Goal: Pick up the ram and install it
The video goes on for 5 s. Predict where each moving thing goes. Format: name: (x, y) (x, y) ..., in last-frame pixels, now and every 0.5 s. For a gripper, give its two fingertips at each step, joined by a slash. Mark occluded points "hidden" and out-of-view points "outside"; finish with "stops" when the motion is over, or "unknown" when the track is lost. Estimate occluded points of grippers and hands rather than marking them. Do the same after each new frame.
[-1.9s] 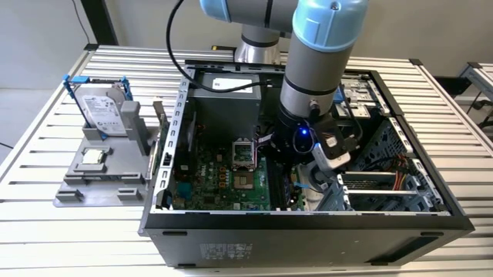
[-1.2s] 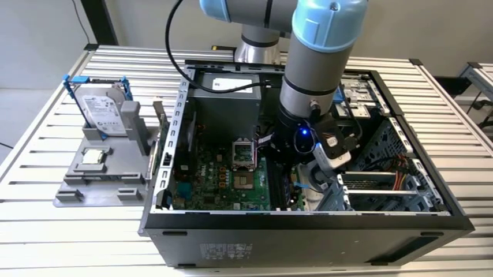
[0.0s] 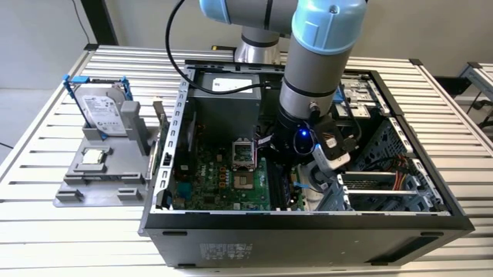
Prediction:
gripper: (284, 174)/(284, 174) (306, 171)/(264, 170) (306, 170)/(264, 170) (307, 168)/(265, 167) (309, 164)/(266, 163) (311, 160)/(267, 159) (303, 161)/(274, 161) (288, 164)/(288, 164) stops

